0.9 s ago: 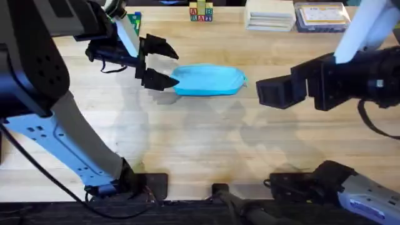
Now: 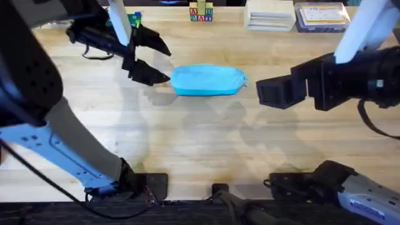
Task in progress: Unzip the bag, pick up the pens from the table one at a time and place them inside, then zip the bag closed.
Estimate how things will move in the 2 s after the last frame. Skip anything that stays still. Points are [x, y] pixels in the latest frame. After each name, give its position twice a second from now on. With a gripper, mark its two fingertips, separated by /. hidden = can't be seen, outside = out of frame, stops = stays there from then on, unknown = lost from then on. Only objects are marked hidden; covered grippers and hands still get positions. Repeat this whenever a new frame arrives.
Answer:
robot's left gripper: [170, 53]/[171, 75] [162, 50]/[163, 78] [151, 54]/[160, 78] [153, 53]/[167, 66] [144, 57]/[164, 62]

